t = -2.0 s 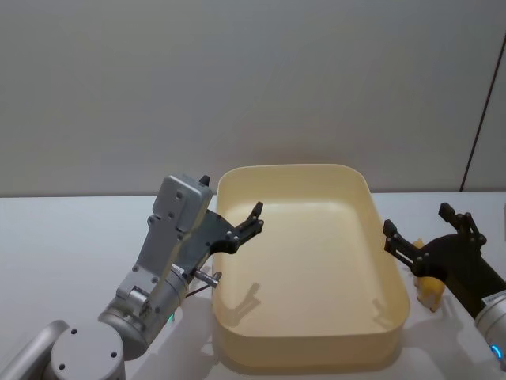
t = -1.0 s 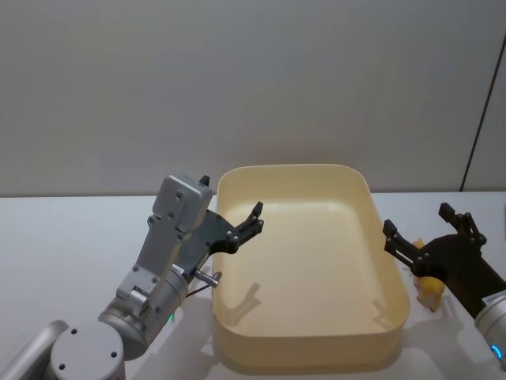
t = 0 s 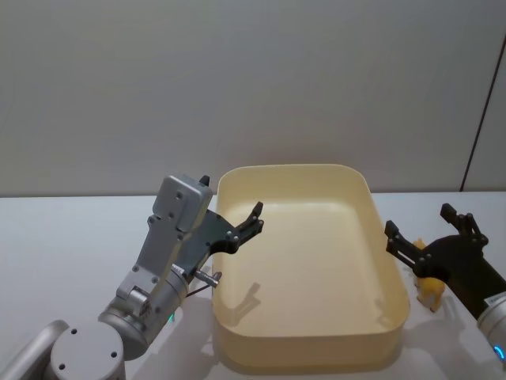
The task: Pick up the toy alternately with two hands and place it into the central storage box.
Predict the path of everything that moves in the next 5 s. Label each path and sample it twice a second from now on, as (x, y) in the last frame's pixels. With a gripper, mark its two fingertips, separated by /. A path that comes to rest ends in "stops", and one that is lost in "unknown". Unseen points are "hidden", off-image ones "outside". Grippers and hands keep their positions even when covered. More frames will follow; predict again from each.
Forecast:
black panther toy: hidden (478, 272) (478, 272) (478, 272) (477, 272) (476, 272) (475, 271) (472, 251) (458, 214) (418, 181) (341, 239)
robot's right gripper: (389, 226)/(442, 209) (411, 242)/(463, 224) (455, 264)/outside (481, 282)/outside (465, 281)/outside (450, 280)/(495, 269) (454, 278)/(477, 272) (462, 260)/(477, 257) (451, 213)/(466, 210) (405, 183)/(419, 178) (332, 188)/(350, 179)

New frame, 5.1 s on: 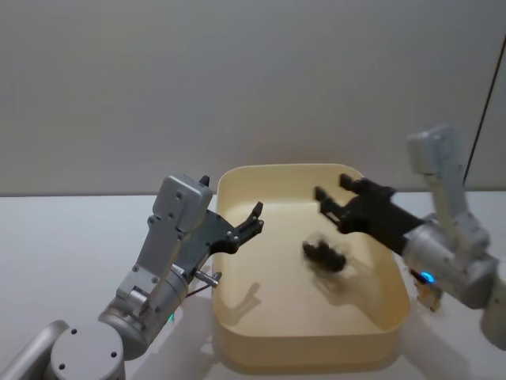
yellow cow toy: (428, 275) (428, 275) (428, 275) (428, 275) (428, 275) (428, 275) (428, 275) (428, 275) (428, 271) (429, 264) (429, 224)
robot's right gripper: (316, 192)/(337, 180) (276, 204)/(312, 181) (323, 197)/(364, 175) (417, 225)/(466, 206) (452, 269)/(503, 249) (448, 287)/(497, 270) (422, 285)/(469, 269) (402, 287)/(446, 271) (404, 284)/(430, 274) (417, 272)/(434, 266) (416, 233)/(433, 226)

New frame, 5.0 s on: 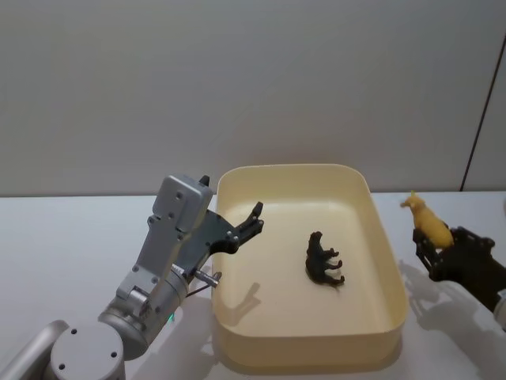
black panther toy: (322, 260) (318, 259) (310, 257) (304, 258) stops
yellow cow toy: (429, 224) (394, 231) (365, 280) (359, 292) stops
robot's left gripper: (204, 188)/(253, 213) (204, 188)/(253, 213) (204, 188)/(253, 213) (204, 188)/(253, 213) (198, 191)/(248, 215) (161, 219)/(213, 235) (147, 253)/(197, 265) (146, 271)/(194, 283) (143, 274)/(190, 285) (155, 274)/(194, 283) (166, 276)/(185, 281)
robot's right gripper: (416, 233)/(433, 226) (378, 207)/(394, 198) (325, 202)/(353, 182) (330, 201)/(366, 175) (381, 203)/(422, 178) (402, 206)/(446, 181) (408, 206)/(452, 182) stops

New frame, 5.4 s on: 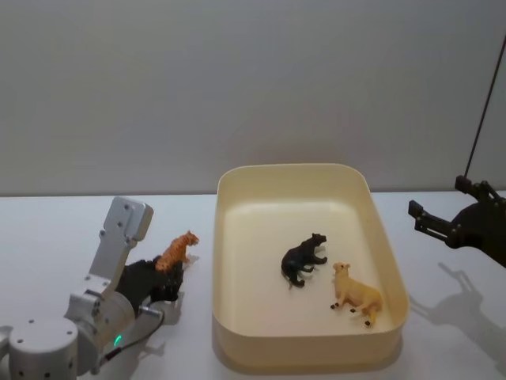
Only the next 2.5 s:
orange tiger toy: (174, 256) (175, 219) (203, 184) (248, 165) (265, 228) (268, 260)
robot's left gripper: (158, 269)/(172, 273) (154, 232)/(168, 236) (184, 195)/(197, 201) (231, 172)/(243, 179) (254, 160)/(278, 180) (249, 153)/(284, 182)

